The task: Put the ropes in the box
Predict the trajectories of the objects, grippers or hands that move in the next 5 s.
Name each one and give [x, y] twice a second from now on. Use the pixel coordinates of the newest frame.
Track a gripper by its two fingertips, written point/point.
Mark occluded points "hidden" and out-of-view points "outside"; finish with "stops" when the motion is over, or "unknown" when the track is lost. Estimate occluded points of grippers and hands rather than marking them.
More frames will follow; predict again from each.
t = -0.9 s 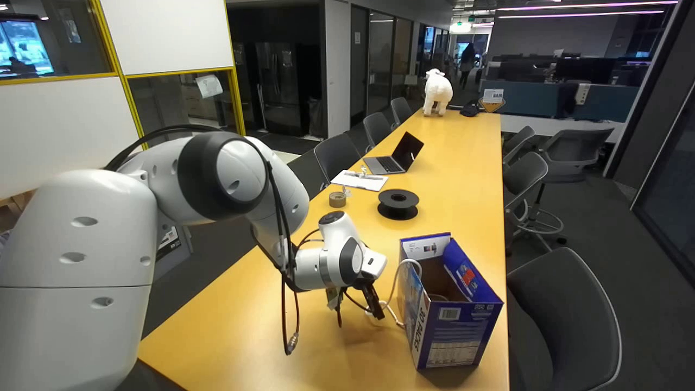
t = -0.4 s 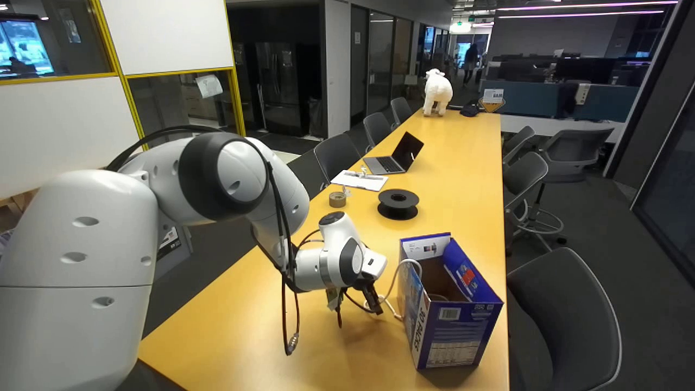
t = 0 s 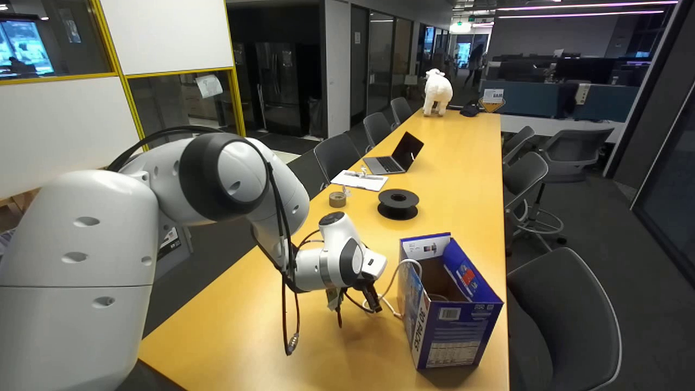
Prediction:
white rope: [400, 290] [400, 287] [408, 281] [425, 261] [433, 249] [441, 241] [449, 232] [452, 237] [437, 294] stops
gripper: [378, 310]/[377, 308] [384, 297]/[383, 294] [404, 263]/[403, 260] [421, 233]/[420, 229] [435, 204]/[433, 200] [445, 179]/[444, 175] [464, 161]/[464, 156] [463, 174]/[463, 170] [456, 191]/[454, 176] [445, 213]/[435, 187] [430, 204]/[409, 183]

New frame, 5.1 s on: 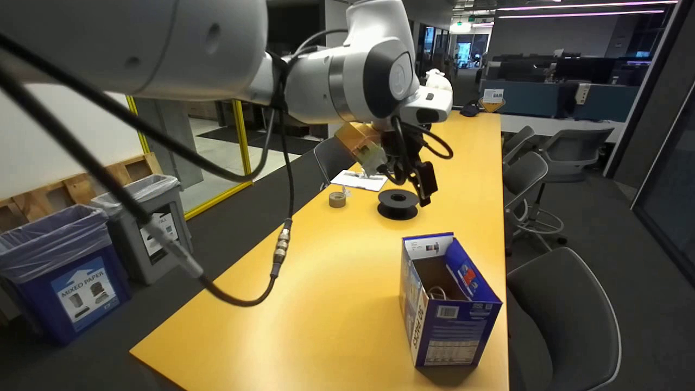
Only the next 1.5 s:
gripper: [427, 203]/[404, 183] [395, 220]/[357, 201] [352, 248]/[304, 231] [316, 265]/[260, 256]

